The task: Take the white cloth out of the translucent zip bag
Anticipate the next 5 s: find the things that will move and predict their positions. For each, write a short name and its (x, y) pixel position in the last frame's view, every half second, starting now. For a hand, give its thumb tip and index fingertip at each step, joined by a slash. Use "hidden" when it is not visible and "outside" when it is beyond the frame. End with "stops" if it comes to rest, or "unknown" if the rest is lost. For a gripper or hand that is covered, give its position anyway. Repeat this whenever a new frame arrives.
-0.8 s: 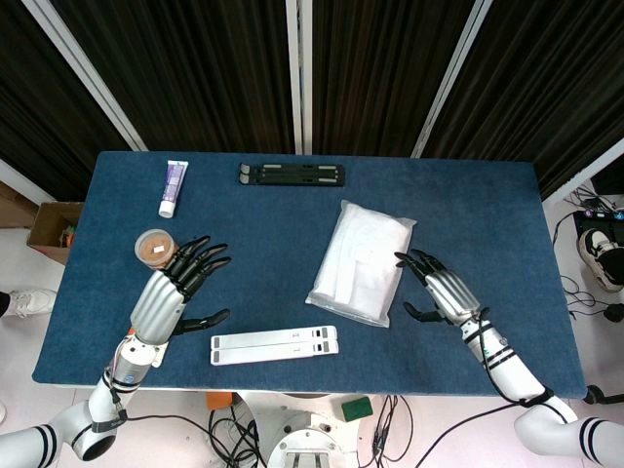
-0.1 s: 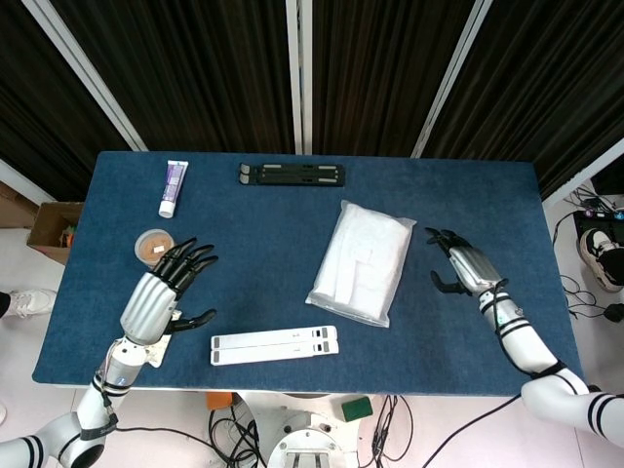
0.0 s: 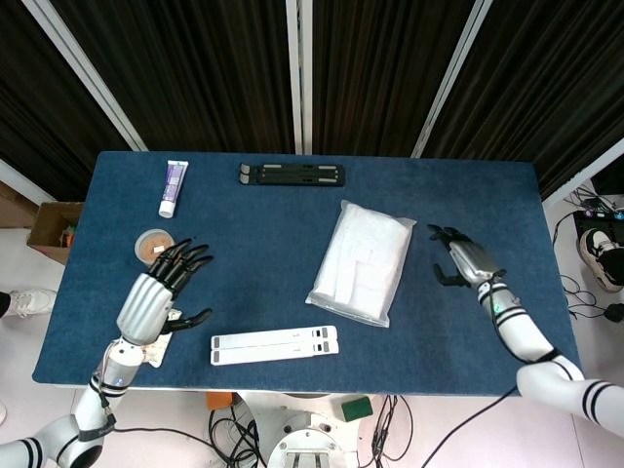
translucent zip bag: (362, 263) (324, 275) (286, 286) (272, 285) (273, 284) (285, 273) (302, 264) (304, 263) (304, 263) (314, 269) (318, 272)
white folded cloth: (363, 261) (324, 274) (286, 285) (272, 284) (273, 283) (284, 272) (301, 263) (303, 262) (303, 262) (312, 269) (316, 272)
left hand: (211, 311)/(213, 257) (202, 312)/(203, 258) (194, 314)/(194, 259) (191, 316)/(190, 261) (189, 318)/(187, 263) (190, 317)/(191, 263) (202, 317)/(206, 263) (234, 302)/(255, 254) (253, 293)/(281, 244) (274, 291)/(292, 263) (285, 296)/(297, 274)
right hand: (435, 265)/(429, 225) (370, 267)/(358, 230) (311, 272)/(292, 236) (292, 303)/(261, 273) (277, 334)/(243, 310) (303, 335)/(271, 310) (384, 292)/(360, 259) (405, 277)/(388, 229) (414, 280)/(401, 229) (423, 283)/(410, 241) (393, 286)/(387, 253)

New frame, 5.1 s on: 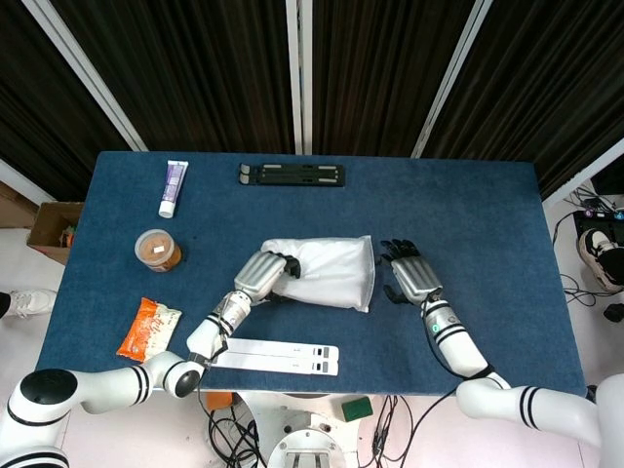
translucent zip bag: (319, 272) (313, 273) (312, 272) (315, 267) (315, 267) (315, 267) (315, 267) (316, 266) (313, 262) (289, 258) (287, 263)
white folded cloth: (317, 272) (313, 273) (312, 272) (315, 267) (315, 267) (315, 267) (315, 267) (316, 266) (335, 259) (387, 248) (403, 255)
left hand: (287, 297)/(297, 276) (287, 299)/(297, 276) (284, 300)/(294, 266) (260, 286)/(270, 244) (257, 255)/(258, 223) (265, 251)/(265, 227) (270, 250)/(270, 233) (269, 245)/(270, 236) (257, 243)/(257, 233) (221, 241)/(220, 225) (196, 244)/(192, 202)
right hand: (385, 287)/(381, 255) (364, 292)/(359, 260) (358, 288)/(355, 258) (364, 280)/(363, 252) (364, 282)/(362, 256) (364, 283)/(362, 256) (364, 283)/(362, 256) (365, 281)/(363, 254) (384, 271)/(383, 242) (437, 260)/(439, 234) (468, 278)/(471, 230)

